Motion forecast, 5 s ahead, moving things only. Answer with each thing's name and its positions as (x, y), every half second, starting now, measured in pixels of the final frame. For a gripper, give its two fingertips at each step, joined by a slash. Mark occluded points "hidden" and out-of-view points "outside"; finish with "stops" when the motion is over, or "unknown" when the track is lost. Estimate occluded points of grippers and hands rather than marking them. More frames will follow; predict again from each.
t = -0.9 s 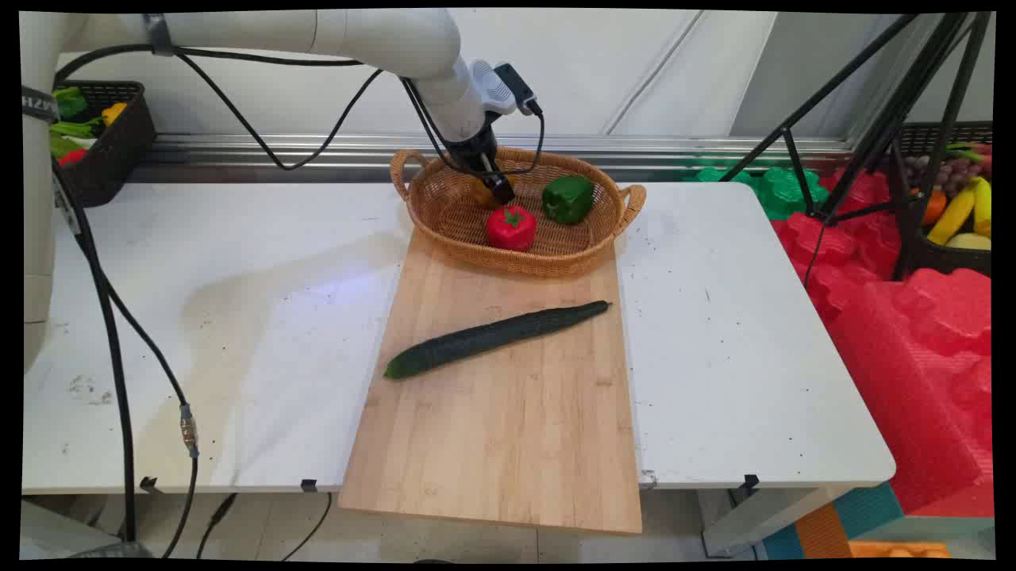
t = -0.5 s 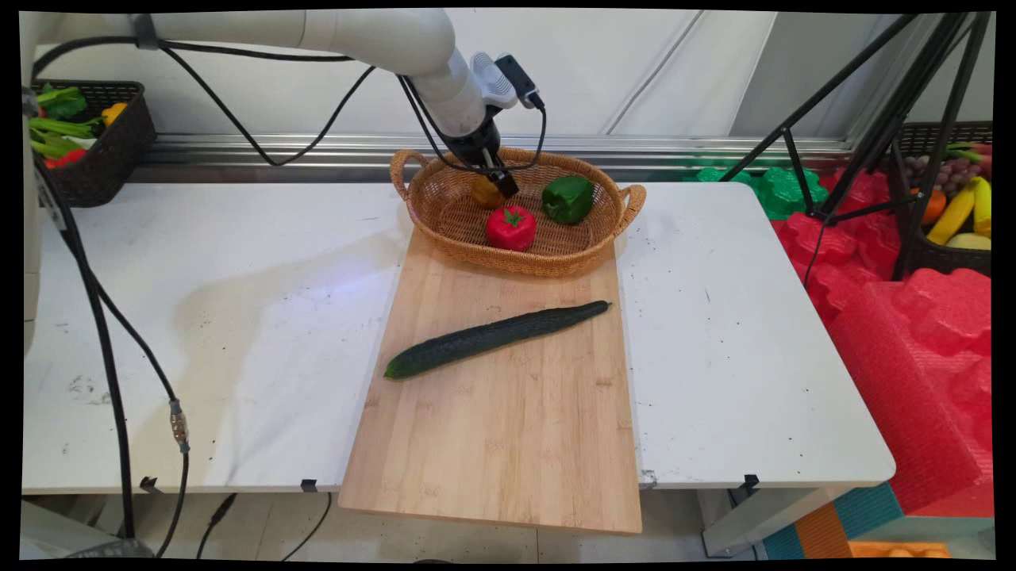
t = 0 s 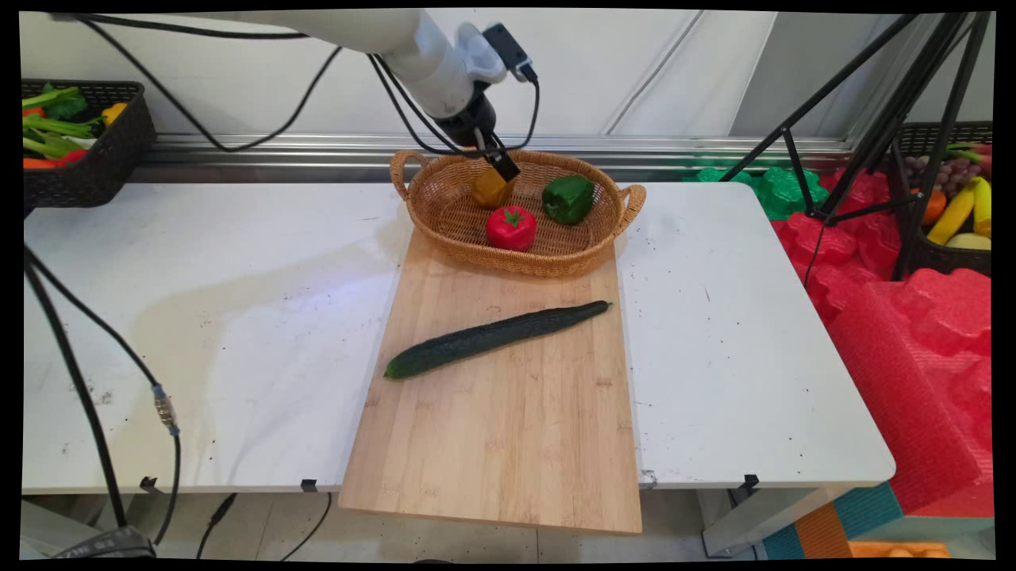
robot gripper: (513, 178)/(497, 154) (498, 175)/(484, 147) (465, 191)/(450, 149) (418, 218)/(402, 162) (385, 237)/(370, 176) (361, 253)/(347, 190) (369, 270)/(358, 206) (411, 298)/(400, 235) (452, 330)/(440, 270) (478, 361)/(466, 304) (484, 357)/(476, 320)

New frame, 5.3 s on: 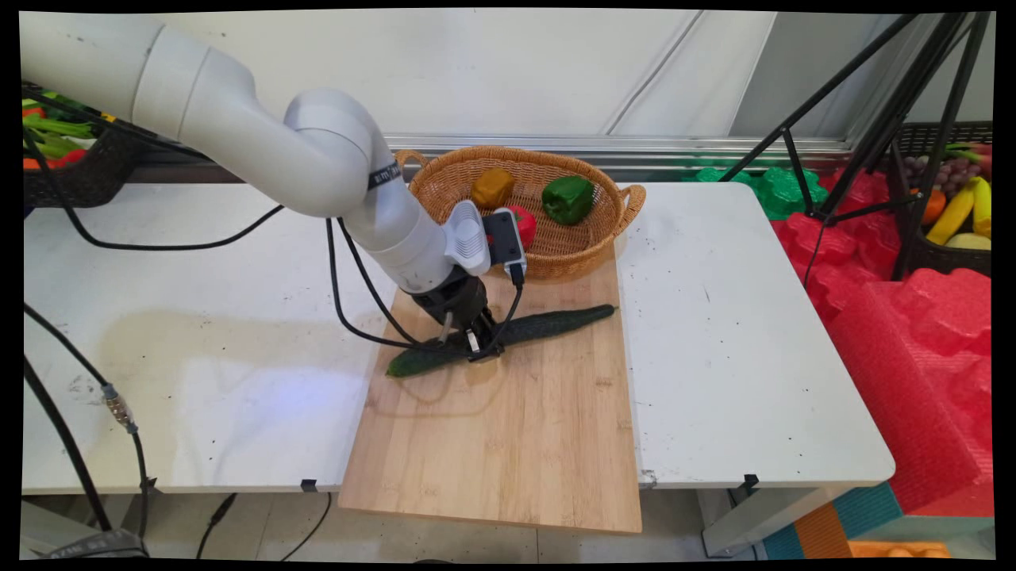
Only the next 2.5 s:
long green cucumber: (495, 336) (506, 296) (549, 190) (567, 139) (547, 141) (530, 160)
robot gripper: (487, 355)/(481, 328) (498, 315)/(491, 288) (538, 208)/(529, 184) (557, 159)/(548, 137) (541, 160)/(532, 139) (525, 178)/(518, 157)

